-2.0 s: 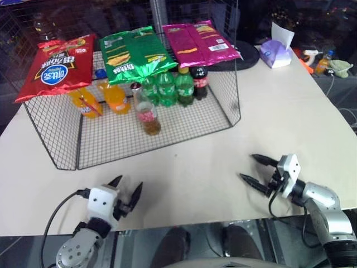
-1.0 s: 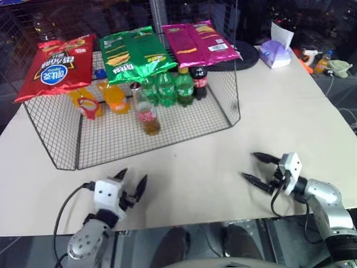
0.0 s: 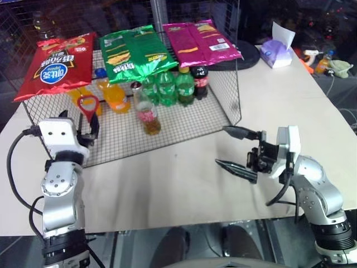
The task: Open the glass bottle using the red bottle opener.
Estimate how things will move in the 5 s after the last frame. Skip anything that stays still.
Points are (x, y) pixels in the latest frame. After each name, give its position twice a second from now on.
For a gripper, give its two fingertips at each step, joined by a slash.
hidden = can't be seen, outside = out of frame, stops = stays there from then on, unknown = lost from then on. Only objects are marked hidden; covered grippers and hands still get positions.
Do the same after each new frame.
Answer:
red bottle opener: (89, 108) (88, 107) (88, 106) (91, 107) (91, 104) (103, 108) (125, 117) (168, 124) (184, 130) (196, 136) (193, 135)
left gripper: (67, 111)/(95, 112) (76, 108)/(93, 108) (85, 105)/(91, 103) (91, 105)/(96, 104) (93, 102)/(97, 101) (106, 106)/(110, 104) (128, 115)/(132, 114) (170, 123)/(174, 122) (186, 129)/(190, 129) (198, 135)/(202, 135) (194, 133)/(203, 137)
right gripper: (215, 160)/(222, 128) (214, 161)/(222, 129) (213, 162)/(221, 131) (213, 161)/(221, 130) (212, 159)/(220, 127) (210, 160)/(219, 129) (208, 159)/(218, 132) (197, 165)/(207, 143) (193, 163)/(203, 146) (194, 157)/(199, 149) (193, 155)/(197, 149)

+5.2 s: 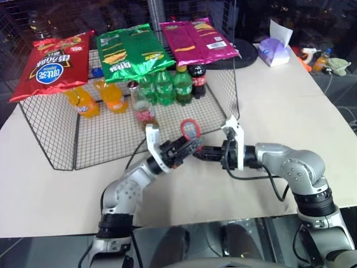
red bottle opener: (192, 135) (202, 133) (222, 129) (231, 122) (230, 119) (232, 119) (239, 110) (240, 109) (240, 110) (239, 110) (234, 107)
glass bottle: (146, 111) (146, 111) (146, 111) (146, 110) (146, 109) (153, 115) (171, 131) (177, 138) stops
metal bottle cap: (136, 86) (136, 86) (136, 86) (136, 85) (135, 83) (143, 90) (164, 107) (174, 116) (172, 117) (173, 117) (177, 116)
left gripper: (193, 133)/(203, 137) (183, 133)/(198, 140) (148, 121)/(170, 128) (127, 106)/(154, 112) (135, 102)/(158, 108) (144, 109)/(167, 114) (165, 123)/(186, 133) (172, 127)/(196, 141) (170, 121)/(197, 137) (169, 115)/(194, 132) (172, 115)/(190, 127)
right gripper: (192, 154)/(196, 149) (201, 152)/(205, 148) (219, 147)/(223, 144) (227, 139)/(231, 136) (225, 136)/(230, 133) (227, 135)/(232, 132) (234, 127)/(238, 124) (235, 125)/(239, 122) (235, 126)/(239, 123) (234, 126)/(238, 123) (230, 123)/(234, 120)

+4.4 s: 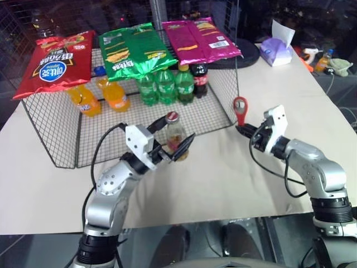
red bottle opener: (240, 111) (235, 107) (230, 104) (197, 107) (186, 112) (184, 111) (184, 110) (184, 109) (186, 101) (191, 82) (196, 71)
metal bottle cap: (172, 117) (176, 116) (180, 115) (177, 114) (176, 113) (175, 113) (176, 113) (177, 112) (177, 112) hidden hidden
left gripper: (169, 115)/(195, 133) (171, 115)/(191, 128) (173, 116)/(187, 122) (172, 115)/(185, 121) (171, 114)/(184, 119) (170, 113)/(183, 118) (170, 113)/(183, 118) (171, 113)/(183, 118) (171, 113)/(184, 119) (173, 113)/(185, 119) (172, 114)/(187, 122)
right gripper: (235, 127)/(239, 124) (231, 124)/(235, 121) (226, 121)/(230, 118) (204, 115)/(207, 109) (195, 116)/(196, 109) (195, 113)/(194, 105) (196, 111)/(195, 102) (197, 109)/(196, 100) (200, 100)/(198, 91) (206, 80)/(205, 70) (211, 72)/(211, 61)

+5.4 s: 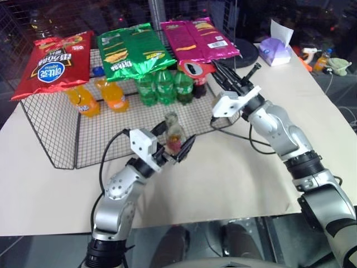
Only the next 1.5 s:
red bottle opener: (197, 69) (206, 73) (212, 112) (218, 151)
left gripper: (168, 119)/(196, 135) (168, 126)/(194, 141) (156, 144)/(180, 158) (144, 162)/(166, 175)
right gripper: (212, 71)/(213, 60) (217, 76)/(219, 69) (222, 126)/(228, 112) (226, 175)/(238, 156)

